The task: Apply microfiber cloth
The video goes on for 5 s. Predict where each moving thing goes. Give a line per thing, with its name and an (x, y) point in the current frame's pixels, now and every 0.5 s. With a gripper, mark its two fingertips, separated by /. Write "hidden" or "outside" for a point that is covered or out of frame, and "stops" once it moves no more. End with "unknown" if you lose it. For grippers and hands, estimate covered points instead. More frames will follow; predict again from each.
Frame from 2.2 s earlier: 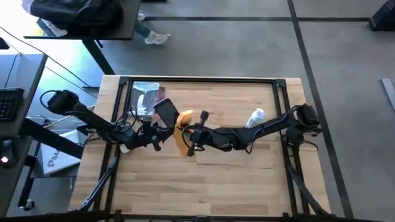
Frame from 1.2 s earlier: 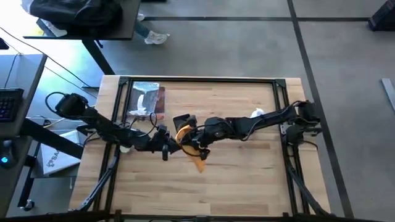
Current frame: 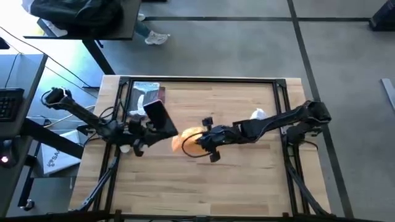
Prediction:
pink smartphone: (160, 119) (168, 124) (174, 130) (176, 133) (181, 139) (185, 144) (189, 148) (190, 151) (191, 154) stops
orange microfiber cloth: (189, 141) (187, 153) (183, 155) (185, 153) (192, 146) (200, 139) (205, 134) (206, 131) (207, 128) (200, 137) (197, 143)
left gripper: (169, 129)/(167, 133) (174, 136)/(172, 140) (177, 143)/(175, 148) (176, 144)/(174, 147) (178, 141)/(177, 144) (181, 138)/(179, 141) (183, 137)/(181, 140) (185, 140)/(183, 142) (187, 142)/(185, 145) stops
right gripper: (191, 140)/(192, 143) (185, 141)/(186, 144) (180, 142)/(181, 145) (182, 142)/(182, 145) (187, 137)/(188, 140) (193, 133)/(194, 136) (196, 129)/(196, 132) (195, 127)/(195, 130) (194, 125)/(194, 128) (190, 130)/(191, 133) (187, 135)/(188, 139)

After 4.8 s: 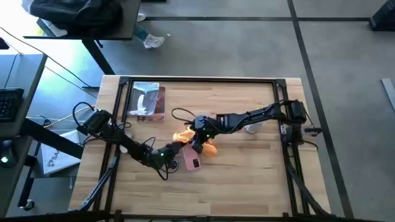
orange microfiber cloth: (196, 142) (196, 142) (191, 141) (189, 140) (190, 138) (190, 138) (189, 139) (193, 137) (189, 134) stops

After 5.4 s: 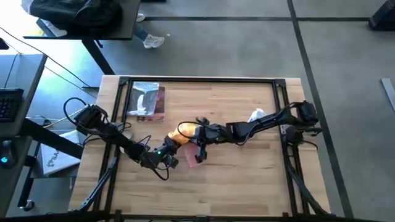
pink smartphone: (192, 152) (193, 151) (194, 150) (193, 148) (192, 147) (192, 144) (191, 141) (188, 141) (186, 143) (184, 145) (184, 146)
orange microfiber cloth: (187, 134) (191, 138) (194, 140) (202, 142) (210, 143) (214, 141) (211, 137) (211, 149) (207, 149) (203, 149) (202, 149)
left gripper: (185, 139)/(183, 142) (186, 141)/(185, 143) (188, 142)/(187, 146) (188, 144)/(187, 147) (189, 146)/(188, 149) (189, 148)/(188, 151) (187, 149)/(186, 152) (182, 138)/(181, 142) (181, 136)/(180, 139) (179, 133)/(178, 136) (179, 133)/(178, 135)
right gripper: (186, 136)/(186, 139) (185, 141)/(186, 144) (185, 148)/(186, 151) (195, 144)/(196, 147) (204, 140)/(206, 143) (208, 136)/(209, 139) (204, 135)/(205, 138) (202, 142)/(203, 145) (196, 142)/(197, 145) (189, 141)/(191, 144) (189, 141)/(190, 145)

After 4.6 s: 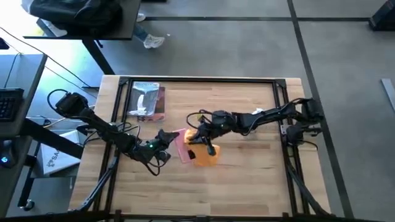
pink smartphone: (184, 146) (184, 146) (183, 146) (183, 146) (183, 146) (184, 148) (188, 155) (190, 154) stops
orange microfiber cloth: (202, 149) (202, 149) (202, 149) (202, 151) (209, 148) (213, 146) (208, 150) (209, 155) stops
left gripper: (179, 133)/(178, 136) (179, 133)/(178, 135) (179, 133)/(178, 135) (179, 133)/(178, 135) (179, 133)/(177, 136) (180, 136)/(178, 138) (185, 144)/(184, 146) (188, 143)/(187, 146) (190, 141)/(189, 144) stops
right gripper: (188, 141)/(189, 144) (189, 142)/(190, 145) (190, 143)/(191, 146) (191, 146)/(193, 149) (199, 142)/(200, 145) (204, 140)/(205, 143) (197, 150)/(198, 154) (196, 156)/(197, 159) stops

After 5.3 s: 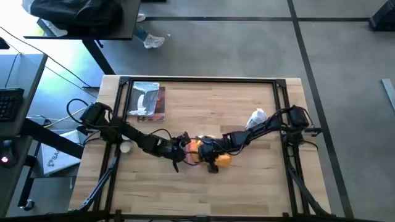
pink smartphone: (192, 152) (192, 152) (192, 152) (192, 150) (192, 150) (192, 150) (192, 150) (190, 148) (187, 145) (185, 143) (189, 147)
orange microfiber cloth: (209, 153) (209, 156) (207, 158) (205, 153) (206, 157) (206, 155) (208, 156) (210, 150) (214, 139) (216, 132) (214, 139)
left gripper: (191, 141)/(189, 144) (191, 141)/(189, 144) (191, 141)/(189, 144) (191, 139)/(189, 142) (191, 139)/(189, 142) (191, 140)/(189, 143) (191, 140)/(189, 143) (189, 139)/(188, 141) (187, 136)/(185, 139) (186, 135)/(183, 137) (188, 140)/(185, 142)
right gripper: (197, 154)/(198, 157) (196, 159)/(197, 162) (194, 160)/(196, 163) (191, 152)/(192, 155) (192, 158)/(193, 162) (193, 155)/(194, 158) (195, 158)/(196, 161) (199, 151)/(200, 154) (206, 138)/(206, 141) (210, 130)/(210, 133) (205, 136)/(205, 139)

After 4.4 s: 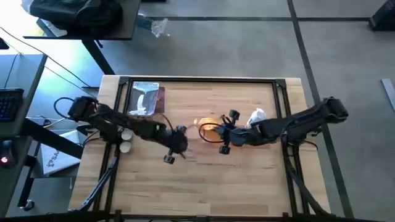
pink smartphone: (185, 142) (188, 146) (192, 151) (195, 155) (196, 156) (197, 156) (202, 155) (202, 155) (201, 153) (195, 152) (195, 153)
orange microfiber cloth: (216, 130) (214, 138) (212, 146) (210, 154) (210, 149) (211, 148) (225, 143) (221, 150) (223, 140) (215, 140) (213, 144)
left gripper: (186, 134)/(183, 136) (187, 139)/(184, 141) (189, 143)/(186, 146) (190, 148)/(188, 150) (193, 153)/(192, 156) (197, 157)/(196, 160) (197, 159)/(197, 162) (197, 159)/(197, 162) (197, 159)/(196, 163) (194, 156)/(195, 159) (193, 156)/(194, 159)
right gripper: (210, 128)/(210, 131) (206, 135)/(206, 138) (201, 141)/(201, 145) (196, 148)/(196, 151) (197, 147)/(197, 150) (198, 148)/(198, 151) (209, 147)/(210, 150) (205, 149)/(206, 152) (208, 141)/(209, 144) (199, 142)/(199, 145) (199, 145)/(200, 148)

